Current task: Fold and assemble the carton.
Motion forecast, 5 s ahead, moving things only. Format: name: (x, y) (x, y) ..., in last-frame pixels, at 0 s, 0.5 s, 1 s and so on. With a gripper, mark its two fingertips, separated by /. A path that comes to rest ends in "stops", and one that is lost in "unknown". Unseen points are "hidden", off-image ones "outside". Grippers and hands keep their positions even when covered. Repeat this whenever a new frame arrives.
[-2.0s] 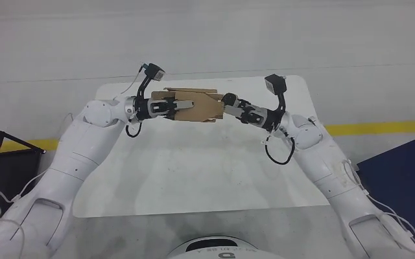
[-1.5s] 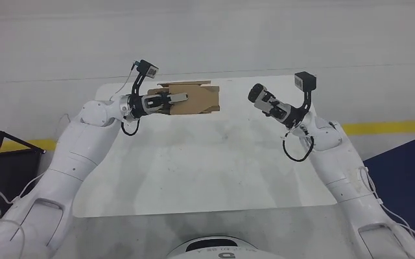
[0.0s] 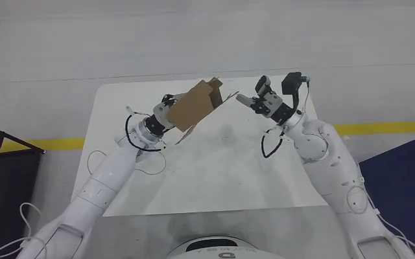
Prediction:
brown cardboard carton: (196, 106) (198, 111) (199, 112) (198, 108) (193, 102) (200, 109) (203, 109) (206, 117) stops
robot's left gripper: (194, 92)/(194, 92) (199, 97)/(199, 97) (203, 96)/(203, 96) (200, 92)/(200, 92) (199, 92)/(199, 91) (196, 89)/(196, 89) (203, 91)/(203, 90) (217, 104)/(217, 103) (219, 107)/(219, 106) (218, 103)/(218, 103) (212, 98)/(212, 97)
robot's right gripper: (237, 98)/(257, 79) (231, 103)/(251, 78) (219, 107)/(237, 78) (209, 110)/(229, 78) (218, 104)/(237, 75) (265, 119)/(266, 85) (269, 125)/(268, 87) (242, 107)/(253, 81) (228, 112)/(239, 81) (233, 104)/(244, 73) (242, 110)/(253, 62)

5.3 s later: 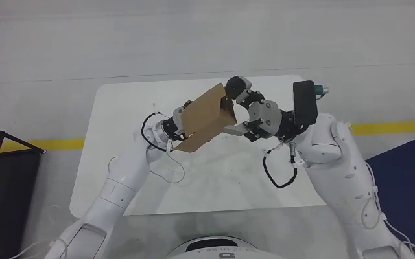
brown cardboard carton: (207, 118) (206, 119) (205, 119) (203, 120) (202, 120) (203, 121) (203, 121) (204, 123) (204, 126) (204, 127) (206, 132)
robot's left gripper: (214, 101)/(214, 101) (210, 103)/(210, 102) (209, 104)/(209, 103) (208, 104)/(208, 104) (206, 104)/(206, 103) (206, 104)/(206, 104) (208, 106)/(208, 105) (210, 108)/(209, 107) (210, 110)/(210, 109) (209, 110)/(209, 109) (220, 121)/(219, 120)
robot's right gripper: (223, 134)/(229, 81) (205, 136)/(212, 95) (207, 141)/(213, 98) (231, 115)/(239, 88) (228, 121)/(235, 99) (225, 122)/(229, 101) (223, 115)/(225, 97) (230, 118)/(233, 103) (217, 118)/(219, 109) (236, 101)/(237, 96) (232, 87)/(232, 86)

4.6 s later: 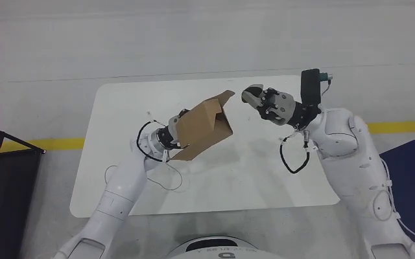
brown cardboard carton: (204, 127) (206, 134) (209, 141) (209, 141) (210, 141) (199, 134) (211, 129) (184, 146) (183, 151) (187, 157) (191, 164)
robot's left gripper: (210, 111)/(210, 110) (219, 121)/(219, 121) (219, 122)/(219, 122) (221, 123)/(221, 123) (222, 123)/(221, 123) (210, 117)/(210, 116) (214, 105)/(214, 105) (199, 138)/(199, 138) (200, 146)/(200, 146) (200, 146)/(200, 146) (190, 151)/(209, 140)
robot's right gripper: (241, 93)/(241, 92) (228, 94)/(228, 94) (223, 128)/(223, 128) (221, 138)/(221, 132) (217, 136)/(217, 136) (246, 123)/(247, 121) (262, 154)/(269, 106) (291, 148)/(301, 109) (295, 151)/(305, 114) (295, 151)/(305, 114) (290, 174)/(298, 117)

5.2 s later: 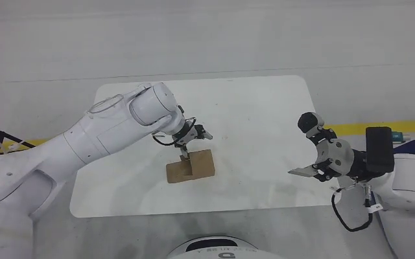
brown cardboard carton: (193, 166) (193, 166) (193, 166) (193, 166) (193, 166) (193, 166) (197, 161) (202, 158) (212, 156) (210, 152) (205, 139)
robot's left gripper: (183, 153)/(213, 136) (171, 129)/(194, 99) (152, 140)/(139, 106) (144, 151)/(123, 120) stops
robot's right gripper: (291, 175)/(299, 116) (284, 171)/(293, 116) (266, 170)/(278, 119) (221, 201)/(221, 155) (205, 202)/(204, 158) (204, 198)/(203, 157) (210, 192)/(212, 152) (214, 193)/(218, 155) (212, 175)/(224, 146) (208, 167)/(224, 141) (199, 151)/(218, 130)

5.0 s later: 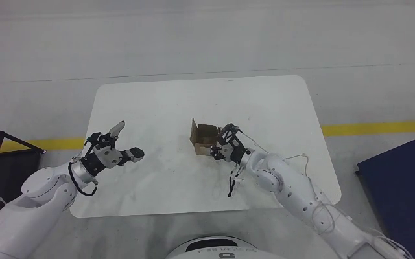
brown cardboard carton: (205, 139) (204, 139) (204, 139) (205, 142) (205, 144) (204, 144) (204, 142) (203, 142) (203, 142) (202, 145) (201, 146)
robot's right gripper: (199, 151)/(218, 130) (209, 165)/(226, 128) (192, 170)/(197, 149) (192, 157)/(197, 140) (192, 155)/(198, 132) (202, 162)/(204, 143) (202, 162)/(203, 145) (198, 148)/(203, 130) (200, 130)/(205, 120) (202, 135)/(206, 126) (204, 133)/(204, 133)

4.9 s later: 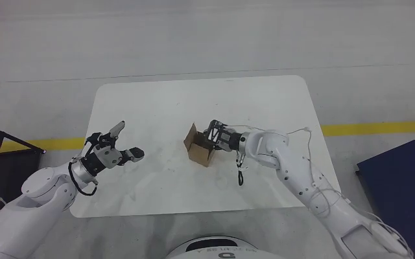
robot's left gripper: (143, 153)/(123, 121) (143, 153)/(123, 121) (143, 153)/(123, 121) (143, 153)/(123, 121) (143, 153)/(123, 121) (143, 153)/(123, 121) (145, 151)/(126, 119) (165, 144)/(161, 114) (187, 151)/(190, 121) (183, 140)/(182, 110) (178, 135)/(171, 103)
robot's right gripper: (204, 135)/(204, 135) (209, 138)/(209, 137) (206, 137)/(209, 128) (212, 128)/(213, 128) (208, 144)/(208, 143) (206, 138)/(206, 138) (208, 131)/(208, 130) (224, 128)/(225, 128) (217, 134)/(217, 134) (213, 150)/(213, 150) (212, 153)/(212, 153)

